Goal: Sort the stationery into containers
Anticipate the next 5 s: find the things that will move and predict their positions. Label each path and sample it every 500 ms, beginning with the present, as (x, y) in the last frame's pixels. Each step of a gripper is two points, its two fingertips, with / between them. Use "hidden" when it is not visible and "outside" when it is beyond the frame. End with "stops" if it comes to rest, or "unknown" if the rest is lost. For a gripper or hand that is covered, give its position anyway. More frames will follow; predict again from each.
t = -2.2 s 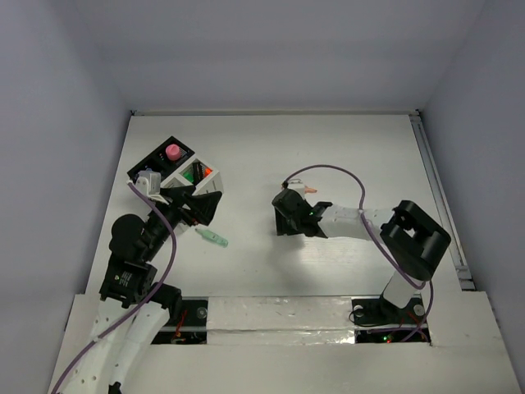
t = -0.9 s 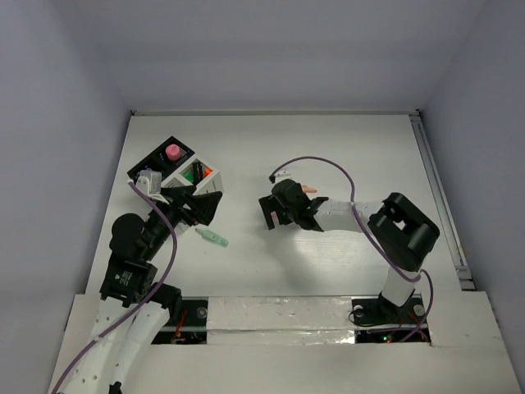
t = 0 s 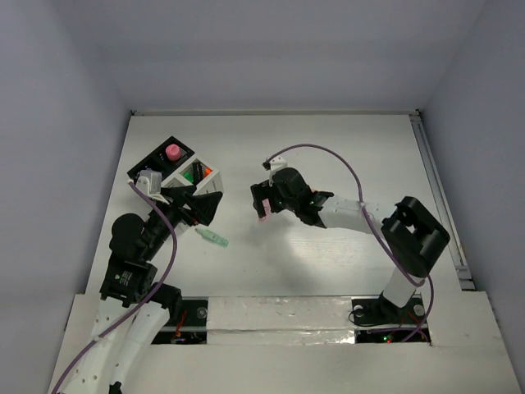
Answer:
pink highlighter: (266, 210) (257, 225) hidden hidden (264, 197) (265, 208) (265, 215) (265, 219) (266, 223) (268, 210) (266, 207)
robot's left gripper: (196, 185)/(222, 191) (195, 185)/(221, 190) (195, 185)/(221, 190) (196, 185)/(221, 191) (211, 196)/(230, 198) (242, 205)/(252, 206) (251, 203)/(263, 203) (259, 200)/(270, 201) (261, 201)/(274, 204) (241, 205)/(255, 208) (247, 211)/(260, 217)
robot's right gripper: (254, 205)/(276, 194) (252, 221)/(272, 215) (263, 214)/(272, 213) (273, 219)/(279, 218) (272, 200)/(277, 198) (273, 220)/(277, 218) (275, 228)/(278, 226) (272, 229)/(276, 226) (272, 231)/(275, 229) (280, 222)/(283, 220) (277, 218)/(280, 217)

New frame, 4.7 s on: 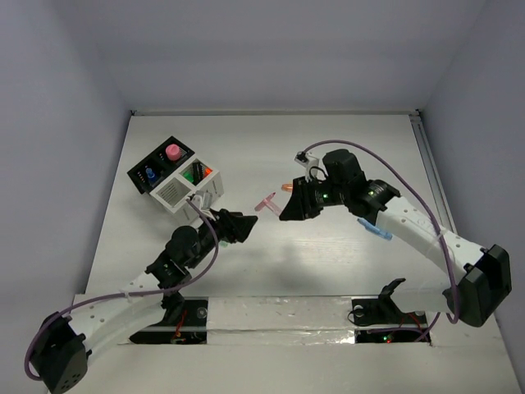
pink highlighter: (269, 205) (265, 208) (265, 213) (265, 215) (266, 215) (268, 214) (268, 214) (267, 218) (262, 221) (255, 223) (238, 214)
robot's left gripper: (242, 212)/(255, 216) (249, 212)/(262, 218) (254, 213)/(261, 217) (259, 216)/(262, 218) (262, 221)/(265, 223) (267, 225)/(270, 227) (266, 225)/(269, 227) (265, 226)/(268, 228) (263, 229)/(266, 230) (255, 229)/(259, 231) (248, 220)/(252, 222)
robot's right gripper: (279, 217)/(282, 216) (277, 220)/(280, 218) (276, 225)/(279, 224) (276, 224)/(279, 223) (280, 207)/(283, 206) (272, 193)/(275, 192) (269, 193)/(272, 192) (266, 203)/(270, 202) (260, 216)/(264, 215) (254, 219)/(258, 218) (243, 208)/(247, 207)

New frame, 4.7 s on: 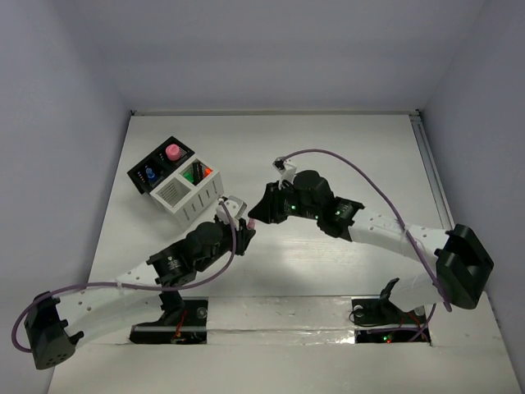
pink highlighter: (252, 223) (227, 206) (202, 189) (184, 185) (171, 193) hidden hidden hidden hidden hidden hidden
robot's left gripper: (251, 226)/(254, 228) (232, 207)/(244, 210) (185, 194)/(208, 196) (163, 196)/(188, 194) (159, 197)/(185, 194) (167, 196)/(192, 194) (243, 204)/(246, 204) (250, 209)/(253, 210) (249, 209)/(253, 210) stops
robot's right gripper: (249, 217)/(252, 216) (225, 191)/(228, 190) (194, 176)/(197, 176) (173, 165)/(177, 164) (164, 178)/(170, 175) (196, 170)/(197, 169) (302, 185)/(306, 185) (282, 178)/(296, 167) (283, 188)/(293, 175) (286, 188)/(290, 183) (279, 178)/(282, 175)

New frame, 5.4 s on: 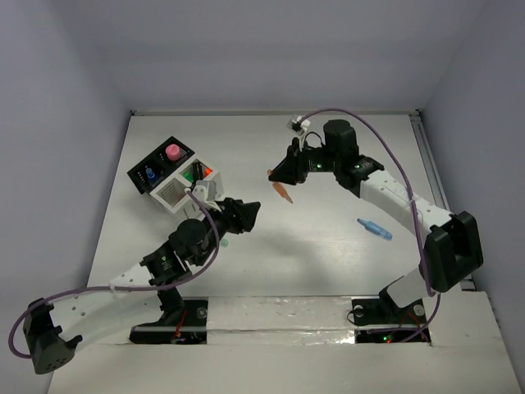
orange highlighter: (280, 187) (279, 203) (280, 204) (279, 199) (279, 200) (280, 203) (281, 198) (282, 190) (282, 185) (283, 179) (287, 171)
robot's left gripper: (242, 200)/(258, 202) (242, 192)/(259, 191) (258, 189)/(271, 189) (253, 194)/(264, 193) (258, 196)/(270, 196) (261, 194)/(272, 194) (264, 194)/(274, 195) (261, 210)/(272, 210) (256, 211)/(267, 212) (263, 209)/(269, 211) (267, 198)/(281, 203)
robot's right gripper: (269, 177)/(271, 174) (270, 191)/(270, 188) (271, 190)/(271, 187) (271, 187)/(271, 183) (272, 187)/(271, 184) (272, 190)/(272, 186) (273, 189)/(273, 186) (272, 174)/(272, 170) (273, 167)/(274, 163) (275, 158)/(277, 157) (285, 149)/(288, 149)

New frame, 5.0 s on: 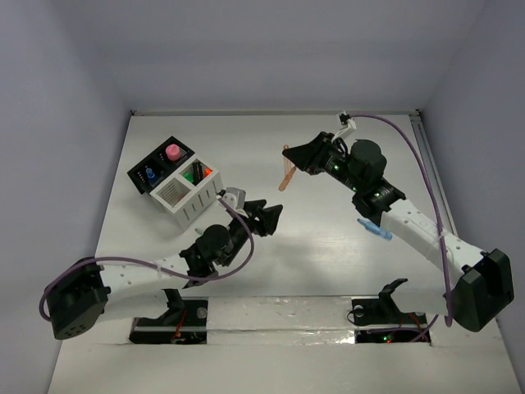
orange highlighter: (287, 171) (288, 173) (287, 174) (288, 171) (286, 172) (285, 173) (282, 179) (281, 183) (278, 181) (272, 181) (261, 181)
robot's left gripper: (266, 200)/(280, 204) (271, 186)/(289, 191) (278, 183)/(293, 189) (286, 185)/(290, 186) (284, 185)/(288, 186) (283, 184)/(287, 185) (279, 185)/(283, 186) (277, 188)/(281, 190) (273, 187)/(277, 188) (268, 184)/(272, 186) (260, 184)/(264, 186)
robot's right gripper: (284, 149)/(288, 149) (286, 151)/(290, 152) (284, 153)/(288, 153) (285, 152)/(288, 153) (284, 156)/(287, 156) (282, 159)/(287, 159) (278, 170)/(282, 169) (278, 176)/(282, 176) (275, 177)/(279, 177) (270, 176)/(274, 176) (260, 178)/(264, 179)

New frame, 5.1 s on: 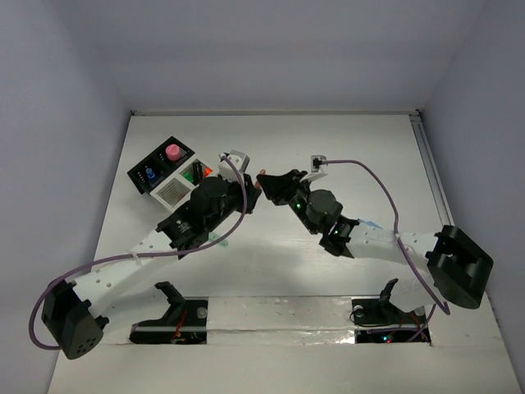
orange highlighter: (258, 181) (255, 181) (220, 174) (191, 170) hidden hidden hidden hidden hidden hidden hidden
robot's left gripper: (255, 184)/(259, 186) (251, 184)/(255, 186) (216, 183)/(219, 183) (195, 174)/(198, 172) (173, 180)/(177, 178) (168, 182)/(171, 180) (166, 185)/(176, 178) (187, 171)/(196, 167) (193, 173)/(198, 171) (196, 175)/(200, 174) (197, 175)/(201, 174)
robot's right gripper: (257, 181)/(260, 181) (252, 179)/(256, 179) (215, 180)/(223, 178) (264, 158)/(277, 154) (284, 219)/(299, 214) (289, 226)/(304, 221) (286, 230)/(300, 225) (257, 233)/(259, 232) (223, 251)/(234, 238) (217, 249)/(224, 238) (221, 245)/(225, 237)

